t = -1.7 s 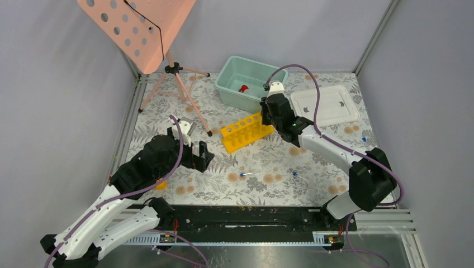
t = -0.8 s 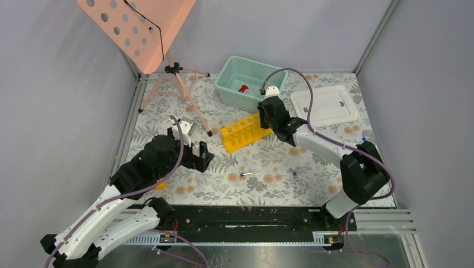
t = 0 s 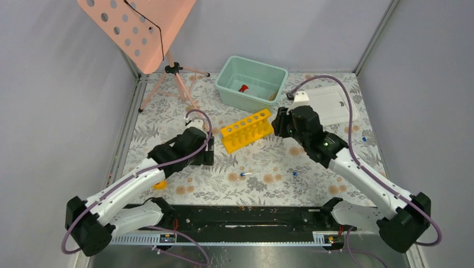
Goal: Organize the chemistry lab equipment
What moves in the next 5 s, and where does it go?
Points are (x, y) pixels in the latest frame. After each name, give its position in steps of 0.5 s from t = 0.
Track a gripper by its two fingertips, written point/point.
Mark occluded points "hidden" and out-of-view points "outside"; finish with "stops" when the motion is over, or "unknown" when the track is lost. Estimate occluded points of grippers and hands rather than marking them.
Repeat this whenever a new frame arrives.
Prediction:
robot's left gripper: (192, 156)/(212, 157) (197, 166)/(207, 165) (200, 167)/(206, 167) (202, 168)/(205, 167) (211, 165)/(213, 165) (222, 151)/(224, 152) (223, 158)/(224, 159) (223, 159)/(224, 160) (223, 159)/(224, 160) (221, 158)/(225, 161) (211, 155)/(226, 165)
robot's right gripper: (272, 123)/(280, 122) (283, 124)/(290, 123) (283, 126)/(290, 125) (283, 126)/(290, 125) (272, 132)/(278, 131) (248, 141)/(253, 141) (232, 145)/(237, 147) (227, 148)/(232, 149) (226, 149)/(228, 149) (226, 149)/(228, 150) (244, 140)/(246, 139)

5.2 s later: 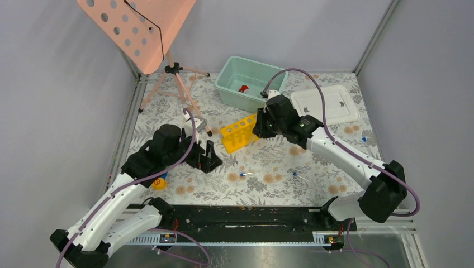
robot's left gripper: (205, 152)/(222, 161) (201, 150)/(219, 159) (201, 151)/(219, 159) (201, 151)/(219, 159) (200, 150)/(218, 159) (194, 148)/(214, 156) (178, 143)/(201, 147) (165, 142)/(189, 143) (163, 142)/(188, 143) (164, 143)/(188, 143) (185, 149)/(204, 149)
robot's right gripper: (254, 131)/(256, 131) (259, 117)/(261, 116) (257, 119)/(259, 118) (256, 119)/(258, 119) (254, 122)/(260, 120) (258, 126)/(264, 124) (255, 157)/(261, 155) (246, 173)/(252, 166) (248, 176)/(254, 169) (251, 175)/(253, 173) (251, 173)/(253, 171)

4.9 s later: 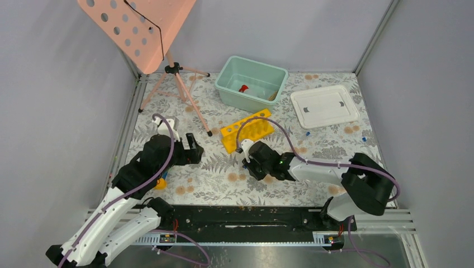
robot's left gripper: (182, 149)/(202, 149) (218, 153)/(229, 153) (234, 161)/(243, 160) (238, 160)/(244, 160) (240, 161)/(242, 161) (217, 142)/(220, 142) (182, 127)/(184, 126) (186, 125)/(188, 124) (189, 121)/(191, 121) stops
robot's right gripper: (251, 173)/(253, 171) (248, 171)/(249, 169) (246, 169)/(248, 167) (247, 169)/(248, 167) (246, 170)/(248, 166) (244, 173)/(255, 157) (246, 169)/(259, 154) stops

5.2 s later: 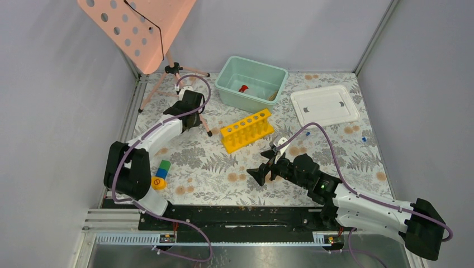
robot's left gripper: (190, 122)/(193, 121) (191, 122)/(193, 122) (191, 123)/(195, 123) (191, 123)/(194, 122) (191, 123)/(194, 122) (189, 125)/(195, 123) (188, 120)/(198, 117) (203, 142)/(211, 141) stops
robot's right gripper: (247, 169)/(260, 153) (247, 169)/(260, 153) (247, 169)/(260, 153) (247, 169)/(261, 153) (247, 169)/(261, 153) (248, 170)/(261, 154) (264, 160)/(284, 152) (290, 173)/(307, 171) (290, 178)/(307, 176) (289, 177)/(302, 176) (285, 177)/(288, 176)

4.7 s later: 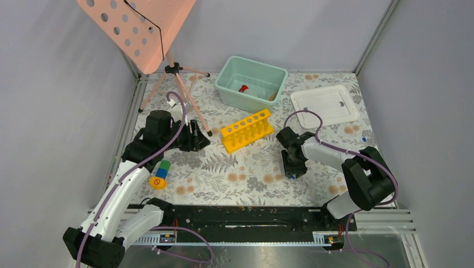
blue-capped small tube: (297, 178) (284, 181) (273, 182) (268, 176) (264, 170) (259, 165) (253, 167) (253, 167) (253, 167) (253, 166) (244, 161)
robot's left gripper: (201, 140)/(209, 141) (198, 139)/(207, 140) (193, 137)/(203, 137) (194, 138)/(203, 139) (196, 139)/(205, 140) (210, 143)/(217, 142) (234, 153)/(242, 153) (246, 158)/(252, 158) (249, 159)/(253, 158) (249, 159)/(252, 159) (242, 158)/(244, 158)
robot's right gripper: (290, 177)/(296, 176) (277, 176)/(279, 176) (266, 177)/(273, 175) (274, 185)/(277, 184) (273, 184)/(276, 183) (257, 169)/(259, 168) (251, 172)/(253, 171) (252, 171)/(254, 169) (252, 170)/(254, 168) (253, 170)/(254, 168) (249, 174)/(259, 162)

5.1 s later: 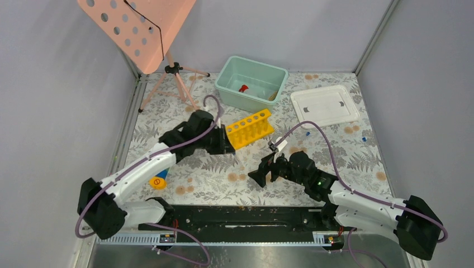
blue-capped small tube: (237, 158) hidden hidden hidden hidden hidden hidden hidden (190, 130) (190, 130) hidden
robot's left gripper: (232, 150)/(234, 150) (181, 130)/(184, 130) (181, 128)/(183, 127) (182, 124)/(184, 123) (183, 123)/(185, 122) (184, 122)/(186, 121) (185, 123)/(187, 122) (184, 125)/(189, 123) (180, 123)/(190, 120) (187, 127)/(208, 125) (185, 142)/(205, 141)
robot's right gripper: (248, 173)/(261, 159) (249, 173)/(262, 159) (250, 172)/(263, 158) (251, 172)/(263, 158) (251, 172)/(263, 158) (251, 172)/(263, 158) (251, 172)/(263, 158) (251, 172)/(263, 158) (254, 169)/(268, 157) (282, 142)/(302, 147) (308, 140)/(314, 144)

